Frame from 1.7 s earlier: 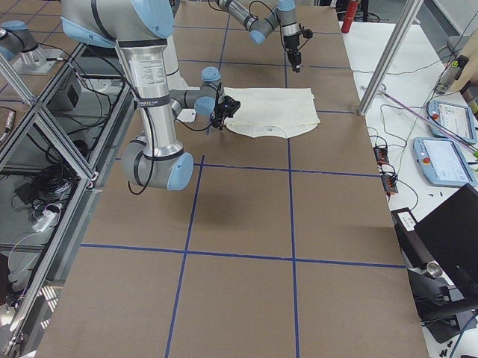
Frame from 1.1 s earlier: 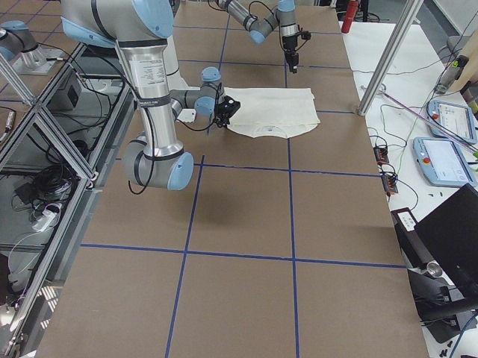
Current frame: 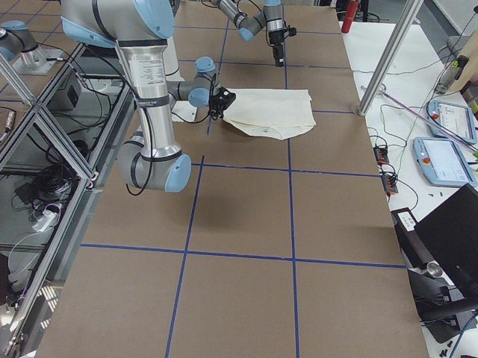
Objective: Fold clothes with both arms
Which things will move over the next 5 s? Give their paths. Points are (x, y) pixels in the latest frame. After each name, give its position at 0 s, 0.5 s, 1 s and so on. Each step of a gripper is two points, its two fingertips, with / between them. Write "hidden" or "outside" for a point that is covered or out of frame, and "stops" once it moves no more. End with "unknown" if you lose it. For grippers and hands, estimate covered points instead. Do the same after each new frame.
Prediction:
robot's left gripper: (278, 68)/(280, 68) (244, 78)/(248, 80) (226, 88)/(231, 91) (221, 89)/(225, 93) (219, 91)/(222, 93) (219, 91)/(219, 91) (213, 77)/(214, 78) (231, 70)/(232, 71) (256, 73)/(256, 73) (267, 78)/(267, 79) (280, 80)/(280, 80)
robot's right gripper: (222, 118)/(222, 118) (219, 117)/(219, 117) (218, 117)/(218, 117) (218, 117)/(218, 117) (218, 117)/(218, 117) (218, 117)/(218, 117) (215, 109)/(215, 109) (239, 101)/(238, 101) (268, 106)/(268, 106) (283, 113)/(283, 113) (290, 116)/(290, 116)

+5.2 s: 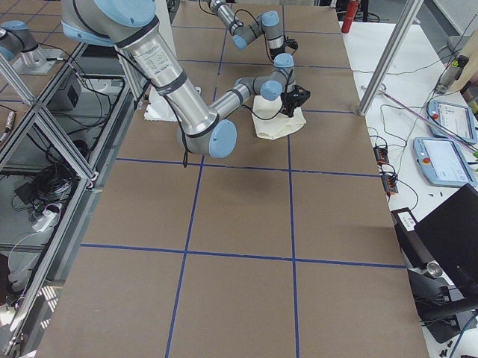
robot's left gripper: (284, 82)/(284, 82) (291, 82)/(291, 82) (297, 75)/(299, 77) (289, 80)/(289, 80) (276, 88)/(276, 88) (266, 89)/(266, 89) (258, 91)/(258, 91) (252, 85)/(252, 85) (255, 85)/(255, 85) (262, 90)/(262, 90) (263, 91)/(263, 91)
robot's right gripper: (291, 118)/(291, 118) (294, 121)/(294, 121) (295, 124)/(295, 124) (296, 124)/(296, 124) stops

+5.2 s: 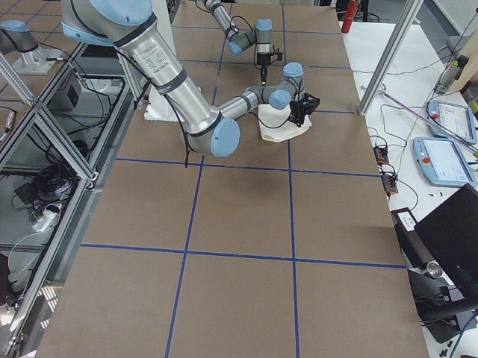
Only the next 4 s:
robot's left gripper: (263, 89)/(263, 89) (273, 77)/(273, 77) (282, 51)/(282, 51) (292, 16)/(292, 17) outside/(286, 1) outside outside stops
robot's right gripper: (301, 125)/(300, 126) (311, 126)/(303, 138) (313, 151)/(307, 168) (314, 186)/(313, 208) (304, 204)/(305, 229) (294, 205)/(294, 230) (293, 204)/(293, 229) (294, 203)/(295, 227) (292, 200)/(293, 224)

